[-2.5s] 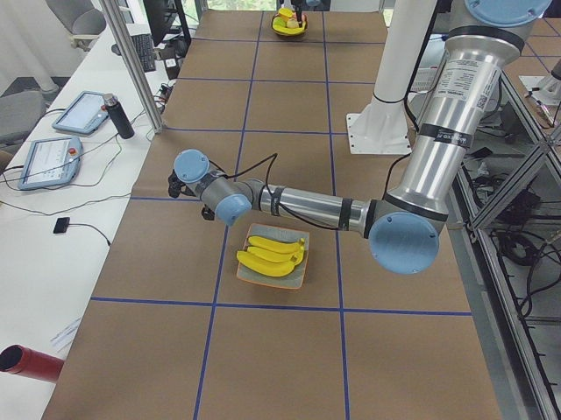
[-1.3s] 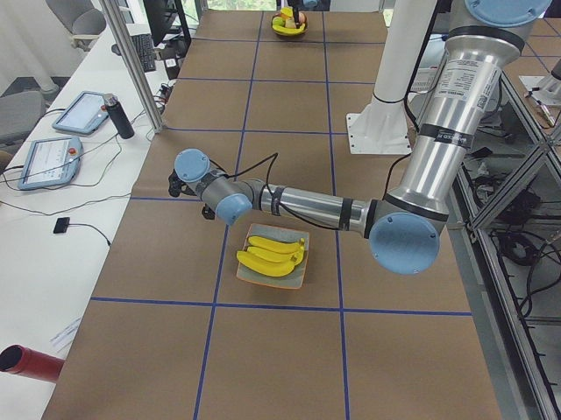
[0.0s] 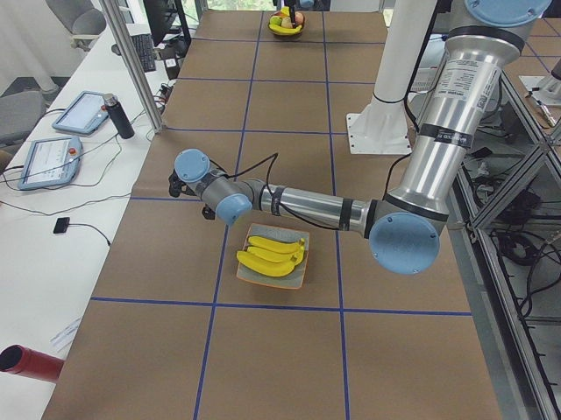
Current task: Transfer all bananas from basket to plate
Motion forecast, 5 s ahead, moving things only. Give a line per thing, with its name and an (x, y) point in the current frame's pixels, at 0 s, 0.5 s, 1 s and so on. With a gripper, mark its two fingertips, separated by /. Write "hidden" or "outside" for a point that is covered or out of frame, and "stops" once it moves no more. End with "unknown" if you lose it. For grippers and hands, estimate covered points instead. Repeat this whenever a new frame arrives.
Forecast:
yellow banana: (285, 30) (284, 30) (284, 30) (283, 30) (282, 29) (281, 29) (280, 29) (280, 28) (279, 22) (277, 16) (267, 12)
robot's right gripper: (296, 29)/(295, 25) (295, 29)/(295, 25) (296, 30)/(295, 26) (295, 31)/(295, 27) (294, 32)/(293, 28) (293, 33)/(293, 29) (293, 33)/(293, 30) (292, 33)/(292, 31) (289, 31)/(289, 29) (287, 22)/(286, 20) (284, 14)/(283, 12)

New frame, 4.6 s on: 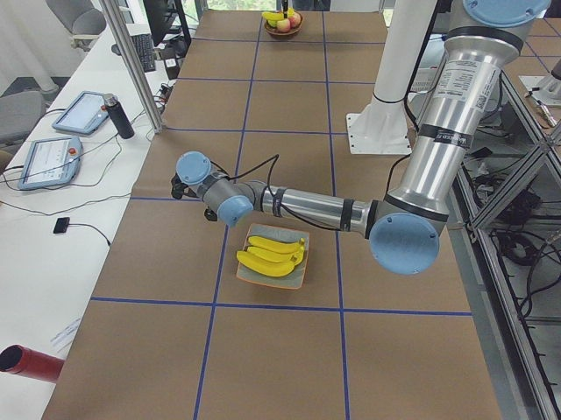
yellow banana: (277, 15) (263, 11) (250, 8) (255, 28) (260, 47) (266, 64) (273, 70) (281, 75) (288, 80) stops
robot's left gripper: (217, 214)/(222, 189) (219, 216)/(224, 191) (220, 207)/(224, 182) (216, 187)/(220, 164) (217, 162)/(220, 139) (223, 141)/(225, 119) (242, 120)/(239, 98) (263, 94)/(258, 72) (268, 90)/(263, 68) (275, 90)/(271, 69) (278, 89)/(274, 70)
robot's right gripper: (287, 19)/(286, 17) (281, 12)/(280, 9) (261, 12)/(261, 9) (258, 31)/(258, 28) (268, 50)/(267, 48) (280, 70)/(279, 68) (288, 78)/(287, 75) (296, 84)/(295, 82) (301, 83)/(300, 80) stops

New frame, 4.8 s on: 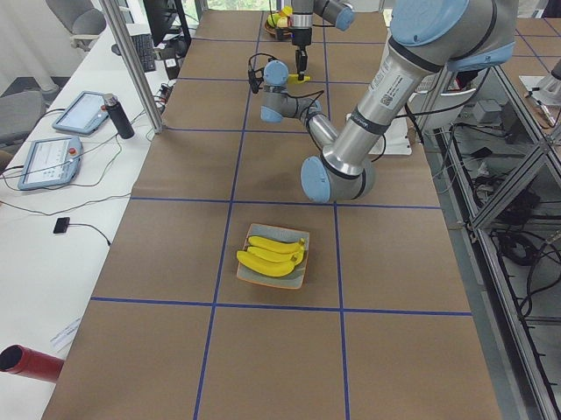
yellow banana: (289, 79) (290, 78) (290, 78) (290, 78) (288, 79) (286, 81) (273, 104) (268, 137) (265, 172) (263, 199) (262, 219)
robot's left gripper: (277, 90)/(273, 69) (278, 86)/(275, 72) (279, 86)/(277, 72) (281, 87)/(279, 76) (281, 87)/(279, 78) (277, 90)/(276, 81) (263, 113)/(261, 104) (255, 145)/(256, 135) (253, 181)/(255, 171) (259, 204)/(262, 193) (250, 225)/(254, 214)
robot's right gripper: (302, 82)/(300, 79) (302, 82)/(300, 80) (302, 81)/(301, 79) (302, 82)/(301, 79) (303, 79)/(300, 75) (299, 71)/(296, 67) (286, 57)/(285, 53) (279, 53)/(279, 49) stops

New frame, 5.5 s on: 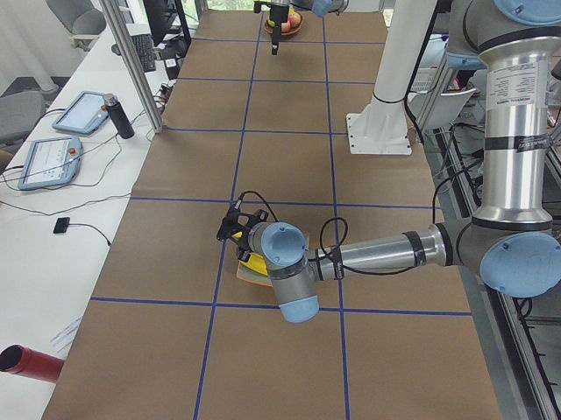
yellow banana: (260, 239) (249, 248) (247, 250) (253, 247) (257, 247) (257, 250) (260, 250) (264, 253) (267, 257) (270, 258) (272, 258)
robot's left gripper: (241, 239)/(246, 227) (233, 248)/(240, 237) (234, 254)/(242, 246) (244, 243)/(254, 238) (250, 233)/(261, 230) (249, 236)/(260, 235) (253, 232)/(264, 232) (257, 237)/(268, 237) (262, 245)/(273, 245) stops

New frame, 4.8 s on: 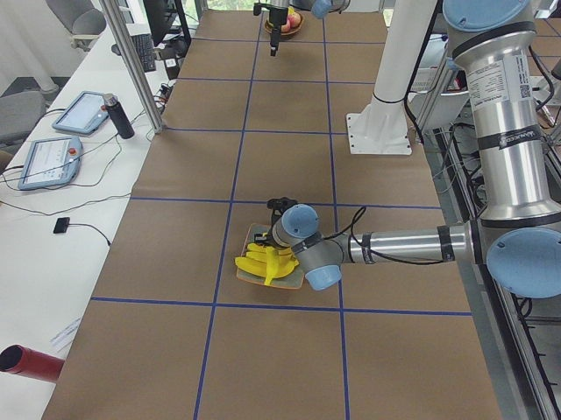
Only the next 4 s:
robot's left gripper: (265, 245)/(275, 245) (267, 244)/(278, 244) (268, 244)/(279, 244) (268, 244)/(281, 244) (264, 243)/(285, 242) (265, 235)/(286, 233) (270, 205)/(294, 198) (270, 197)/(292, 182) (248, 202)/(269, 185)
robot's right gripper: (274, 57)/(276, 52) (274, 57)/(276, 52) (274, 57)/(276, 52) (274, 58)/(276, 52) (274, 58)/(276, 52) (274, 58)/(276, 52) (274, 57)/(276, 52) (270, 51)/(272, 45) (266, 36)/(266, 30)

